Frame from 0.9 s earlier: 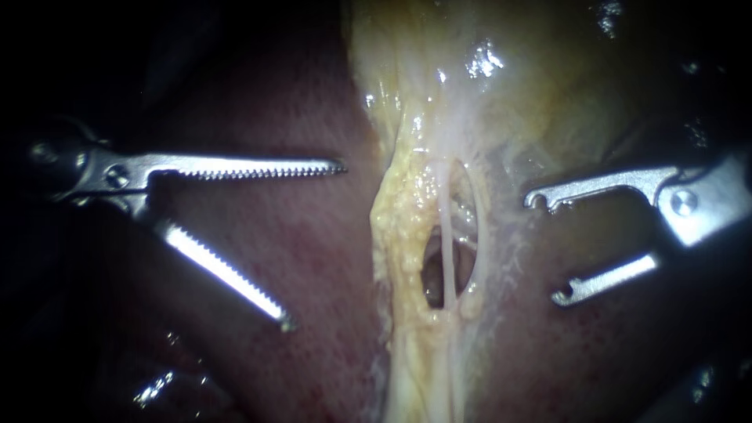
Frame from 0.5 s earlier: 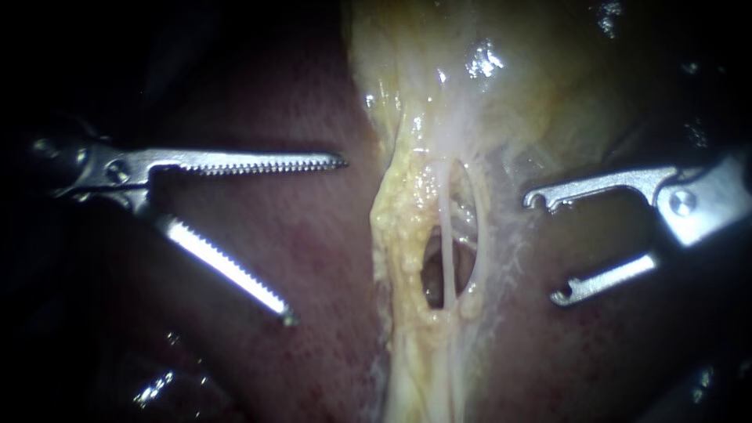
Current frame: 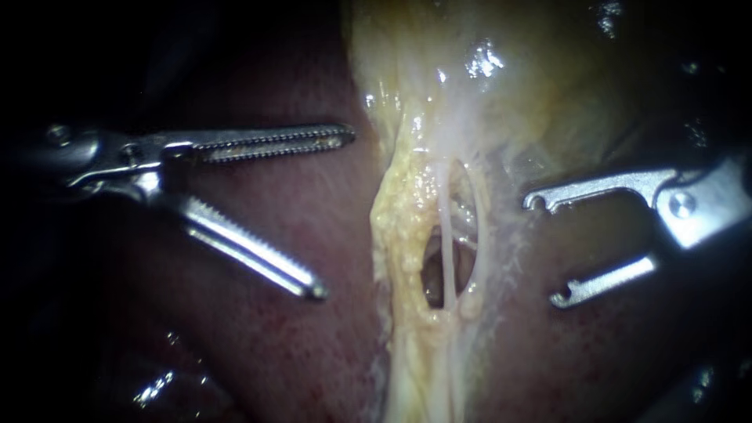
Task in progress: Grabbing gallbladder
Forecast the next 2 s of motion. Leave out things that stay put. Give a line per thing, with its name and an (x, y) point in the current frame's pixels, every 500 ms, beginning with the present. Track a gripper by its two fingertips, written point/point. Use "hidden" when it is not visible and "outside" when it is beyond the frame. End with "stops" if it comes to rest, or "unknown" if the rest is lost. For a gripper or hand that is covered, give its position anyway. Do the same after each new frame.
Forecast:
left gripper: (354, 134)/(323, 295) (378, 145)/(372, 276) (408, 156)/(420, 231) (414, 158)/(425, 195) (418, 170)/(422, 183)

